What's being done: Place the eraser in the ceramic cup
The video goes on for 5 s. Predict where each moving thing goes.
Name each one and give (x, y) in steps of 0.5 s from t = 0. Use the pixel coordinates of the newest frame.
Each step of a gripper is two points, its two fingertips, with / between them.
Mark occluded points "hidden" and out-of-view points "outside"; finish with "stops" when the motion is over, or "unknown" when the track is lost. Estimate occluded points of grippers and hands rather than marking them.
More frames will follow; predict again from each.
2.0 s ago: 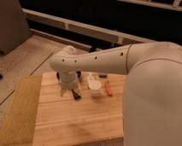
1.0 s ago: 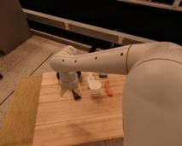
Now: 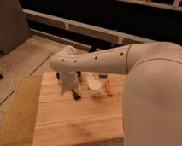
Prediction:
robot's right gripper: (64, 97)/(81, 95) (69, 83)/(86, 79) (61, 78)/(76, 70) (62, 81)/(77, 72) (62, 83)/(76, 74) (65, 83)/(78, 74) (66, 84)/(79, 76) (67, 84)/(80, 76) (67, 87)/(79, 78) (67, 89)/(80, 81) (60, 92)/(72, 85)

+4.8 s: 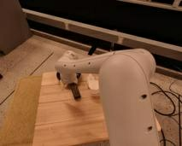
black eraser: (76, 92) (76, 92) (76, 92) (76, 92) (76, 92) (76, 92) (76, 92) (76, 93) (77, 94) (80, 95) (81, 87)
robot's right gripper: (62, 90)/(75, 83) (60, 95)/(72, 87) (66, 94)/(78, 86) (70, 94)/(82, 87) (67, 92)/(79, 86) (66, 92)/(77, 86) (70, 91)/(78, 87) (74, 89)/(75, 89) (75, 92)/(76, 92) (78, 91)/(79, 91) (79, 84)/(80, 84)

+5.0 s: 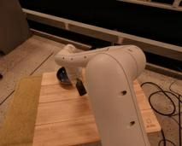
black eraser: (81, 87) (84, 82) (85, 80) (90, 73) (93, 69) (93, 72) (92, 76) (93, 78) (92, 78) (92, 79) (92, 79)
robot's right gripper: (79, 84)/(80, 84) (82, 77)/(83, 77) (83, 76)/(84, 75) (87, 69)/(88, 68) (91, 64)/(92, 64) (89, 67)/(90, 67) (89, 71)/(90, 70) (91, 73)/(92, 72) (90, 73)/(91, 72) (91, 74)/(92, 73) (90, 75)/(91, 74)

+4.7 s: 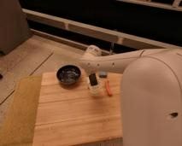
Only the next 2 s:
robot's right gripper: (91, 74)/(92, 74) (90, 75)/(91, 75) (88, 76)/(92, 75) (84, 78)/(97, 73) (84, 79)/(98, 74)

